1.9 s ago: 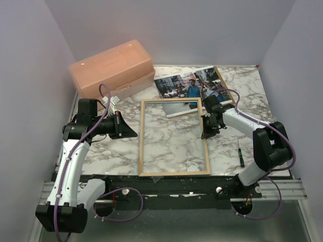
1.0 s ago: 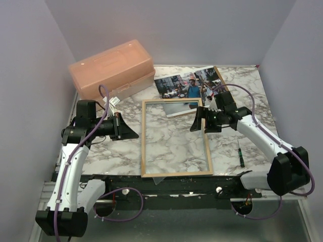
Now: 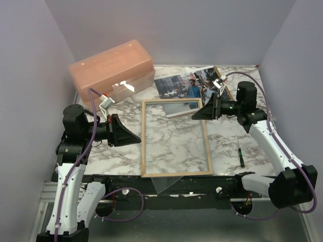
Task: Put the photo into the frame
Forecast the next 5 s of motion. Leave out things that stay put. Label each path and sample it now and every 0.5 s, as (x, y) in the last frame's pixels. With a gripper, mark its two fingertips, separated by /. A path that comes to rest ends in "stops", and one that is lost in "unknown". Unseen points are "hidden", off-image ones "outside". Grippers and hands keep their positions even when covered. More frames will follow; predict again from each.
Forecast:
wooden picture frame: (174, 136) (174, 136) (174, 136) (174, 136) (174, 136) (174, 136) (174, 136) (175, 136) (174, 140) (176, 145) (177, 147)
clear plastic sheet: (167, 125) (171, 125) (173, 126) (172, 128) (171, 127) (172, 122) (176, 117) (179, 118) (181, 118) (181, 119) (179, 123)
robot's left gripper: (141, 138)/(141, 139) (141, 137)/(141, 137) (141, 131)/(141, 131) (140, 127)/(140, 127) (136, 125)/(136, 125) (133, 127)/(138, 124) (131, 139)/(143, 134) (141, 146)/(147, 145) (144, 148)/(145, 148) (144, 154)/(145, 154) (143, 151)/(156, 149)
robot's right gripper: (192, 116)/(195, 116) (196, 114)/(195, 113) (197, 116)/(196, 114) (197, 124)/(196, 124) (196, 123)/(196, 123) (196, 117)/(196, 117) (201, 112)/(201, 112) (205, 113)/(205, 113) (206, 113)/(206, 113) (206, 114)/(206, 114) (203, 117)/(203, 117)

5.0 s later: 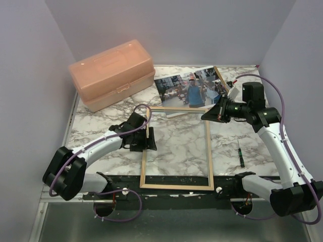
clear plastic sheet: (179, 123) (176, 129) (175, 131) (174, 131) (173, 132) (173, 132) (174, 135) (175, 136) (176, 138) (175, 139) (176, 141)
robot's left gripper: (143, 150)/(156, 149) (139, 148)/(146, 146) (140, 149)/(144, 148) stops
robot's right gripper: (203, 117)/(203, 117) (198, 121)/(198, 121) (195, 122)/(195, 122) (193, 121)/(193, 121) (192, 122)/(192, 122) (192, 122)/(192, 122) (192, 126)/(192, 126) (195, 129)/(195, 129) (196, 131)/(196, 131) (195, 131)/(195, 131) (194, 135)/(195, 135)

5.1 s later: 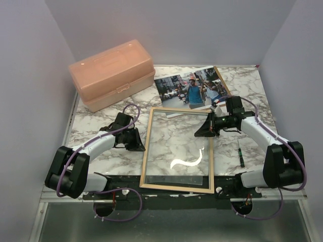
clear plastic sheet: (176, 142) (177, 143) (178, 144) (179, 144) (179, 145) (180, 147) (180, 148) (182, 147) stops
robot's left gripper: (143, 149)/(145, 149) (143, 149)/(144, 149) (144, 149)/(145, 149) (145, 149)/(146, 149) (145, 149)/(146, 148) (143, 149)/(144, 149) (140, 151)/(141, 151) (140, 152)/(141, 151) (139, 151)/(141, 150) (138, 151)/(145, 149) (146, 152)/(153, 150)
robot's right gripper: (195, 135)/(195, 135) (198, 136)/(198, 136) (199, 134)/(199, 134) (199, 134)/(199, 134) (197, 134)/(201, 136) (194, 136)/(205, 141) (193, 138)/(207, 143) (195, 138)/(210, 142) (198, 137)/(214, 142) (202, 137)/(219, 141) (202, 144)/(219, 148)

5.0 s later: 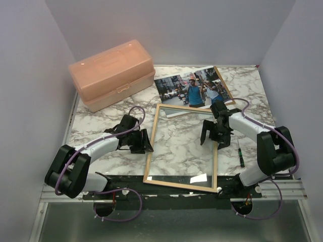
wooden picture frame: (184, 147) (182, 148) (179, 149) (179, 149) (179, 149) (179, 149) (178, 149) (178, 148) (175, 146) (175, 147) (175, 151)
clear plastic sheet: (184, 147) (182, 148) (179, 149) (179, 149) (179, 149) (179, 149) (178, 149) (178, 148) (175, 146) (175, 147) (175, 151)
street photo print: (191, 91) (191, 91) (191, 91) (190, 91) (190, 91) (190, 91) (190, 91) (188, 90) (185, 88) stops
brown backing board: (194, 91) (194, 91) (194, 91) (194, 91) (194, 91) (194, 91) (194, 91) (191, 90) (189, 88) stops
robot's left gripper: (146, 152)/(153, 150) (148, 157)/(154, 155) (146, 162)/(153, 161) (141, 160)/(154, 158) (137, 147)/(153, 146) (136, 154)/(148, 153) (145, 153)/(148, 153) (146, 155)/(149, 155) (137, 158)/(147, 157) (143, 157)/(144, 157) (142, 160)/(143, 160)
robot's right gripper: (202, 143)/(218, 148) (198, 143)/(214, 148) (196, 144)/(212, 148) (196, 140)/(212, 144) (203, 114)/(217, 121) (219, 94)/(230, 105) (218, 97)/(227, 108) (203, 96)/(211, 107) (201, 95)/(208, 106) (200, 95)/(208, 106) (196, 96)/(204, 107)

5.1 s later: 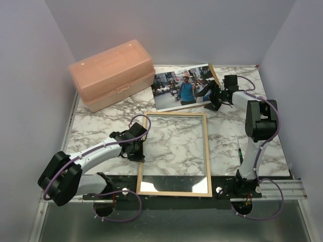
robot's right gripper: (197, 96)/(205, 107) (219, 90)/(227, 101) (219, 89)/(227, 98) (216, 89)/(222, 98) (215, 89)/(223, 98) (212, 92)/(220, 100) (207, 89)/(213, 98) (202, 90)/(209, 99) (212, 92)/(220, 102) (214, 93)/(221, 102) (209, 92)/(214, 101)

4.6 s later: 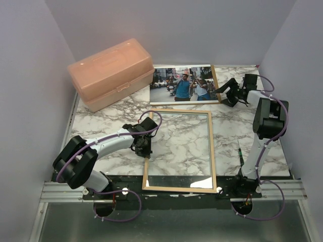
street photo print: (183, 84) (182, 84) (182, 83) (182, 83) (182, 83) (184, 85) (186, 101) (188, 119) (189, 120) stops
robot's left gripper: (148, 158)/(149, 158) (148, 158)/(149, 158) (148, 158)/(149, 158) (148, 158)/(149, 158) (148, 158)/(149, 158) (144, 157)/(156, 157) (145, 150)/(158, 150) (152, 147)/(167, 153) (165, 137)/(179, 148) (175, 136)/(186, 147) (183, 138)/(189, 143)
robot's right gripper: (214, 93)/(220, 102) (208, 92)/(213, 101) (202, 89)/(204, 98) (201, 82)/(201, 91) (201, 87)/(201, 90) (205, 82)/(205, 83) (209, 103)/(209, 104) (211, 127)/(211, 127) (212, 125)/(212, 126) (212, 126)/(212, 128) (211, 128)/(212, 129)

